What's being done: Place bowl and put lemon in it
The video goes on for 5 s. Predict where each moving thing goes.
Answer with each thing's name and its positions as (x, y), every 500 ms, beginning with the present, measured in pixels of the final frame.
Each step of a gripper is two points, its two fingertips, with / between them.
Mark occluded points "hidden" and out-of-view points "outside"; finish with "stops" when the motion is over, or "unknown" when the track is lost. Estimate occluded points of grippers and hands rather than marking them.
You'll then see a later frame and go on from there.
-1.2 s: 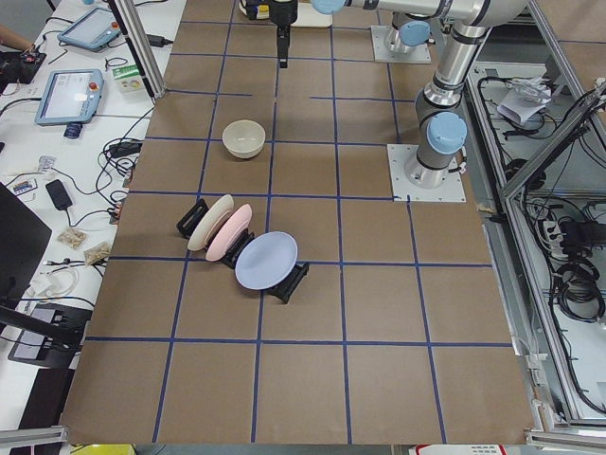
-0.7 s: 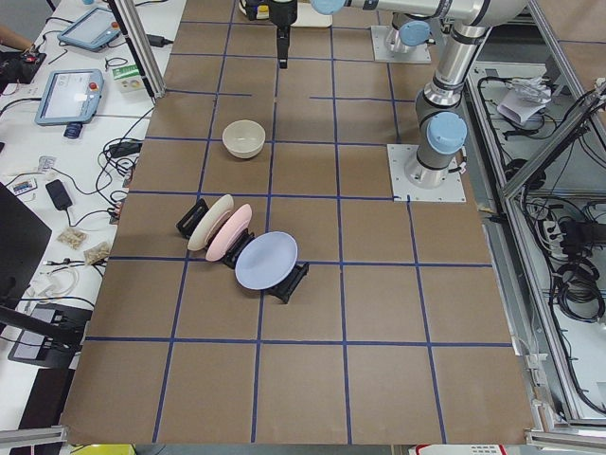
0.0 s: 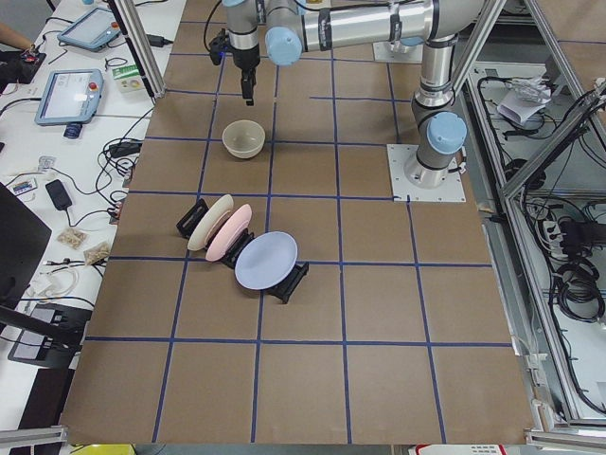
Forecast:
cream bowl: (243, 139) (243, 139) (243, 138) (242, 136) (246, 127) (257, 110) (267, 93) (273, 85) stops
right gripper: (249, 105)/(249, 97) (239, 143)/(239, 132) (237, 155)/(237, 146) (239, 153)/(239, 146) (245, 144)/(245, 139) (256, 126)/(256, 122) (267, 109)/(267, 105) (272, 98)/(272, 94) (269, 94)/(269, 89) (265, 91)/(265, 85) (277, 84)/(276, 76)

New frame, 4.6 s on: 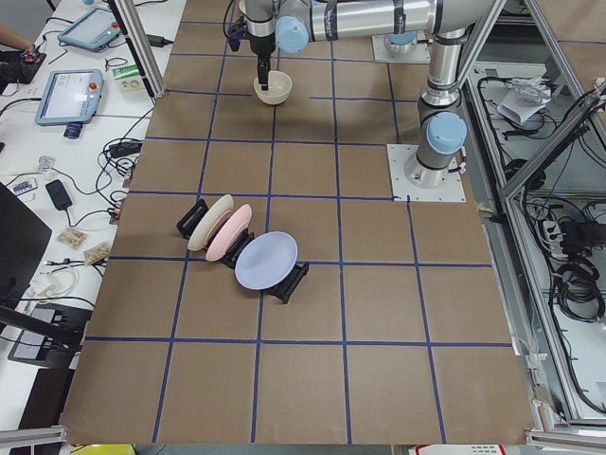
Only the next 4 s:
right gripper: (264, 90)/(264, 83) (282, 81)/(281, 74) (285, 81)/(284, 73) stops
left gripper: outside outside outside outside (269, 84)/(270, 76) (268, 89)/(269, 80) (269, 89)/(270, 80) (275, 80)/(276, 72) (281, 71)/(281, 64)

